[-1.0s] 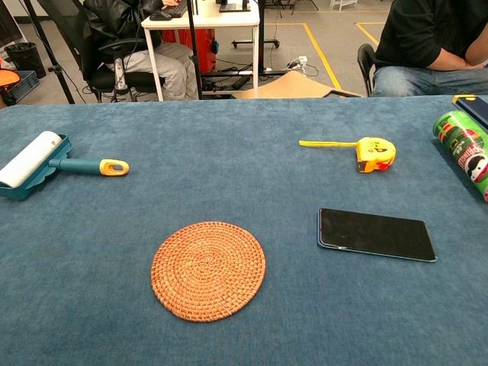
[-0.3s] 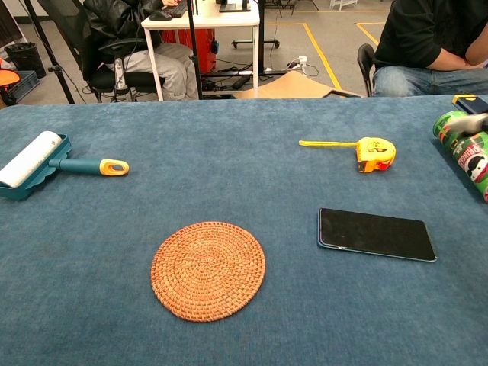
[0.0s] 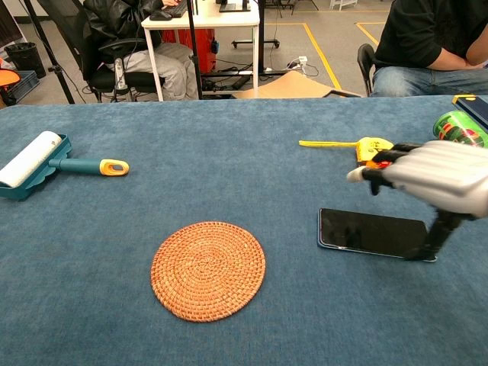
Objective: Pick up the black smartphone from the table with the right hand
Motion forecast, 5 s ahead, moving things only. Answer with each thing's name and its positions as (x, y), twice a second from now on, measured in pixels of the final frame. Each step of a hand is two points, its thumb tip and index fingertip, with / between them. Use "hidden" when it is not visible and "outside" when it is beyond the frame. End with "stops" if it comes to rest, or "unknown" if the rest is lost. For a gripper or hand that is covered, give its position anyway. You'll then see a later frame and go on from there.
black smartphone with light blue back: (376, 234) (376, 234) (376, 234) (376, 234) (358, 230) (323, 194) (316, 154) (317, 165) (322, 199) (323, 219) (323, 219)
right robot hand: (406, 257)/(348, 178) (361, 258)/(319, 194) (365, 257)/(330, 197) (367, 259)/(341, 206) (347, 253)/(329, 202) (310, 212)/(307, 159) (307, 150)/(307, 128) (311, 155)/(308, 146) (339, 158)/(337, 127) (387, 151)/(377, 87) (422, 165)/(403, 70)

